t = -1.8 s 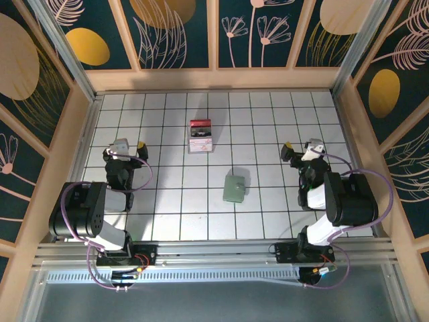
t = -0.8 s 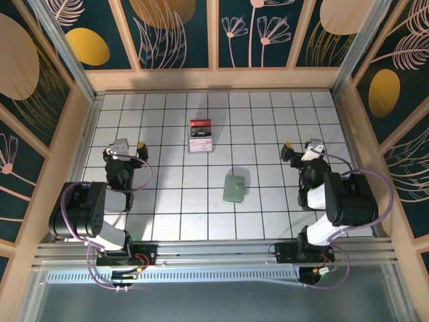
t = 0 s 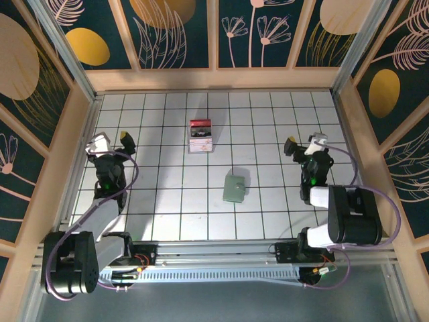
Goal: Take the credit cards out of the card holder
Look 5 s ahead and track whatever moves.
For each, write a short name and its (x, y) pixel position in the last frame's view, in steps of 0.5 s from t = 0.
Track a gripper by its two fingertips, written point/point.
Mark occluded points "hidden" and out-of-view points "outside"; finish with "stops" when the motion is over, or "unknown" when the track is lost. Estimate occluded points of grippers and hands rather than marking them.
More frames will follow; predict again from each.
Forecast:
green card holder wallet: (234, 188) (234, 188) (234, 188) (234, 188) (234, 188) (234, 188) (234, 188) (226, 188) (217, 186) (215, 183) (214, 180)
robot's left gripper: (98, 144)/(121, 133) (123, 144)/(143, 134) (165, 156)/(186, 152) (170, 160)/(190, 153) (169, 162)/(188, 152) (173, 163)/(193, 154) (179, 164)/(198, 156) (181, 167)/(200, 158) (194, 181)/(207, 174) (202, 183)/(206, 181) (202, 182)/(206, 180)
robot's right gripper: (292, 138)/(315, 142) (279, 134)/(302, 139) (266, 153)/(287, 161) (249, 170)/(264, 177) (238, 187)/(252, 191) (233, 188)/(246, 192) (231, 189)/(244, 192) (228, 188)/(235, 190) (221, 183)/(227, 185) (215, 184)/(221, 186) (215, 185)/(218, 186)

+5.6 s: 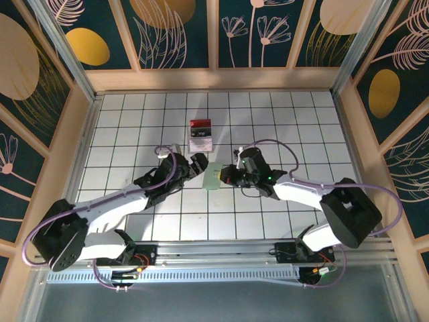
green card holder wallet: (212, 176) (218, 159) (219, 153) (218, 152) (217, 152) (214, 153) (212, 153) (212, 153) (212, 152) (210, 150) (209, 148)
robot's left gripper: (187, 169)/(204, 159) (189, 158)/(205, 153) (208, 158)/(218, 158) (212, 156)/(214, 156) (209, 157)/(211, 157) (208, 157)/(209, 157) (207, 157)/(208, 157) (207, 157)/(208, 157) (207, 157)/(208, 157) (206, 154)/(208, 155) (204, 153)/(206, 153)
robot's right gripper: (220, 176)/(220, 176) (228, 157)/(228, 157) (227, 156)/(227, 156) (228, 153)/(228, 153) (235, 148)/(239, 150) (226, 150)/(231, 152) (216, 151)/(221, 152) (213, 152)/(220, 153) (214, 152)/(218, 153) (215, 150)/(215, 150) (215, 148)/(215, 148)

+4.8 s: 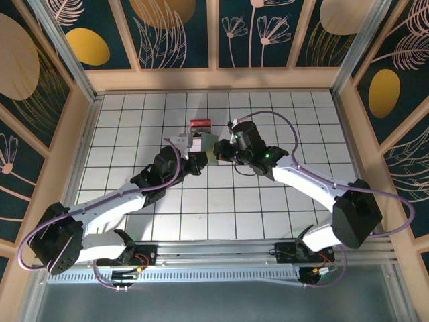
robot's right gripper: (215, 149)/(215, 149) (215, 146)/(215, 146) (215, 145)/(217, 145) (213, 143)/(220, 145) (213, 144)/(218, 145) (217, 145)/(218, 145) (232, 142)/(240, 144) (232, 139)/(249, 143) (224, 147)/(241, 151) (236, 148)/(248, 153) (251, 144)/(261, 149)

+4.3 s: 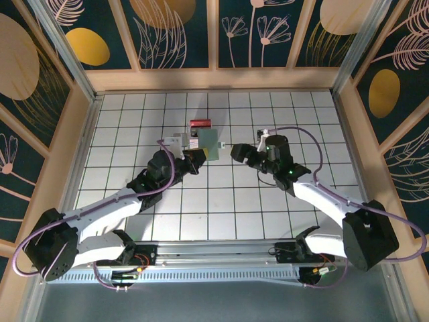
green card holder wallet: (208, 145) (207, 144) (207, 143) (206, 142) (215, 145) (217, 145) (217, 144) (218, 145) stops
robot's left gripper: (203, 150)/(205, 150) (204, 148)/(205, 149) (205, 147)/(206, 148) (202, 147)/(203, 147) (210, 151)/(211, 151) (212, 150)/(212, 151) (211, 149)/(212, 150) (212, 150)/(212, 150) stops
robot's right gripper: (232, 150)/(244, 154) (244, 145)/(255, 150) (256, 142)/(267, 147) (249, 146)/(256, 148) (228, 150)/(237, 148) (226, 146)/(234, 146) (238, 140)/(243, 141) (235, 143)/(240, 143) (233, 147)/(236, 147) stops

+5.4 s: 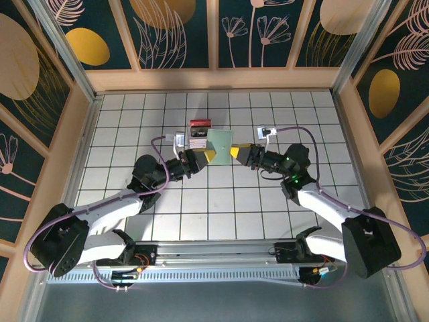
robot's left gripper: (214, 152)/(214, 152) (213, 150)/(213, 151) (212, 150)/(214, 153) (213, 148)/(220, 152) (215, 148)/(225, 151) (214, 151)/(226, 153) (217, 152)/(230, 154) (218, 152)/(229, 154) (215, 152)/(227, 153) stops

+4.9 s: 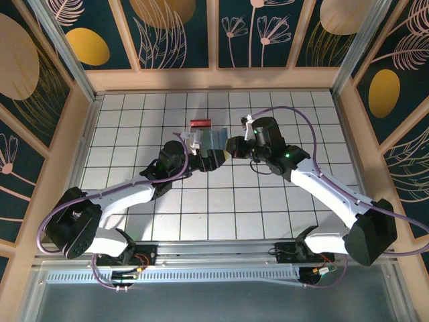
green card holder wallet: (214, 144) (213, 145) (215, 142) (217, 141) (219, 141) (220, 142) (221, 144) (222, 144) stops
robot's left gripper: (213, 152)/(226, 153) (214, 152)/(225, 153) (216, 151)/(224, 152) (218, 151)/(221, 151) (218, 150)/(219, 151) stops
robot's right gripper: (227, 145)/(227, 145) (224, 145)/(225, 145) (230, 140)/(231, 140) (231, 141)/(231, 141) (219, 142)/(229, 141) (215, 143)/(229, 142) (211, 142)/(229, 141) (212, 142)/(227, 142) (223, 140)/(227, 140) stops

